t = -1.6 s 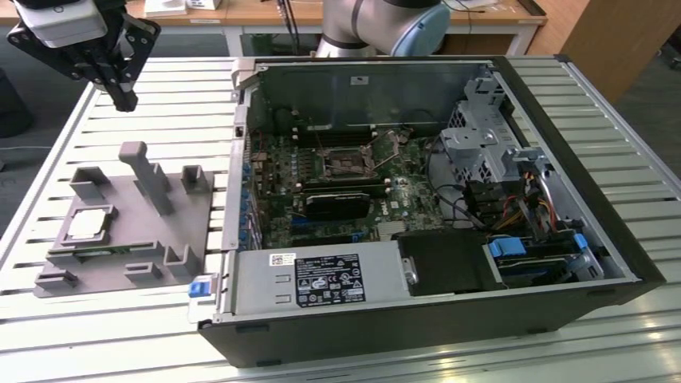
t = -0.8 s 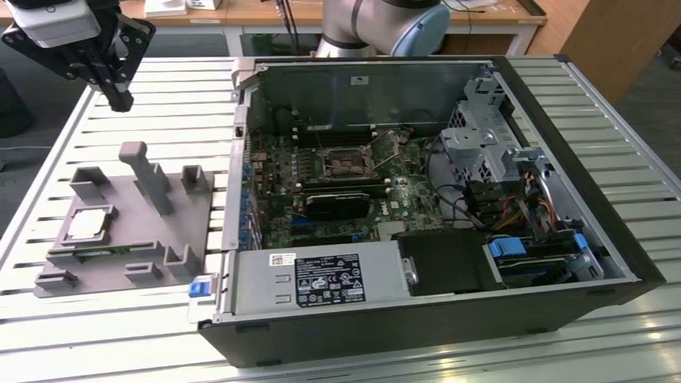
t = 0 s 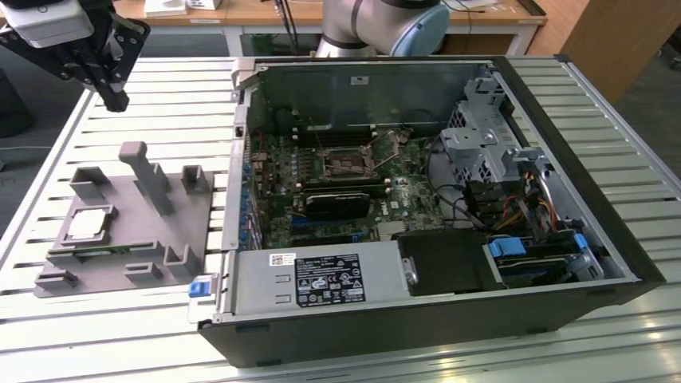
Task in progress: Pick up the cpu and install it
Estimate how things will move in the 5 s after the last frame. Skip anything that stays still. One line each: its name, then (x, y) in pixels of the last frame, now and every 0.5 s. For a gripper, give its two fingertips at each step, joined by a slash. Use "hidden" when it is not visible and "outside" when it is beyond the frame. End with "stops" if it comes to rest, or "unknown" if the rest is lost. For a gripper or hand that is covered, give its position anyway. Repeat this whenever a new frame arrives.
gripper: (127, 136)/(127, 136) (125, 136)/(124, 136) (122, 136)/(121, 136) (117, 137)/(116, 137) (106, 138)/(105, 138) (90, 139)/(89, 139) (70, 140)/(69, 140) (53, 142)/(52, 142) (36, 143)/(35, 143) (15, 145)/(14, 145) (2, 146)/(1, 146)

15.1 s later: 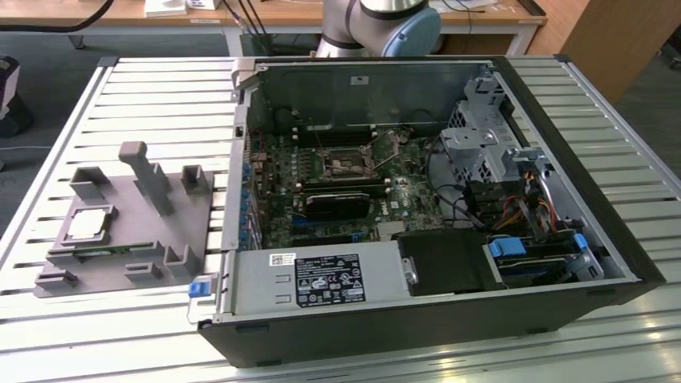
gripper: (18, 165)/(18, 165) (19, 170)/(18, 170) (19, 174)/(19, 174) (20, 177)/(20, 177) (22, 179)/(21, 179) (24, 181)/(22, 181) (35, 182)/(12, 182) (43, 182)/(5, 183) (49, 183)/(1, 184) stops

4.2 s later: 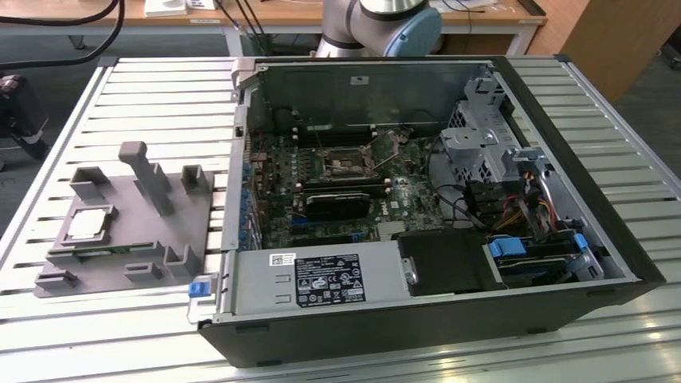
gripper: (50, 184)/(2, 185) (51, 185)/(3, 186) (52, 186)/(5, 187) (53, 188)/(7, 189) (55, 189)/(8, 190) (56, 190)/(10, 191) (58, 192)/(12, 193) (59, 194)/(14, 195) (61, 196)/(16, 197) (63, 197)/(18, 198) (65, 201)/(20, 202)

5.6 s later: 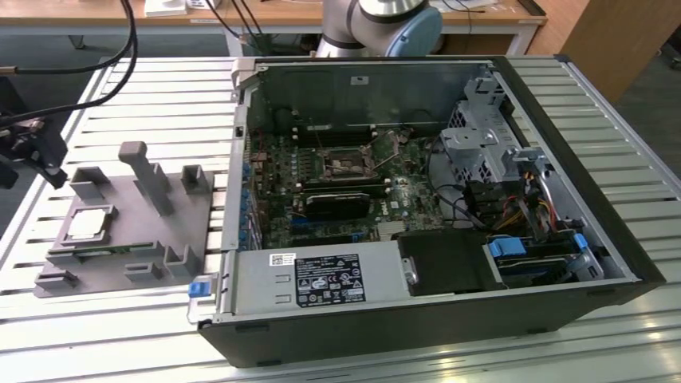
gripper: (69, 209)/(24, 210) (75, 213)/(31, 214) (80, 215)/(37, 217) (85, 218)/(36, 220) (90, 221)/(38, 224) (94, 224)/(43, 227) (97, 227)/(47, 231) (98, 231)/(48, 234) (100, 234)/(50, 237) stops

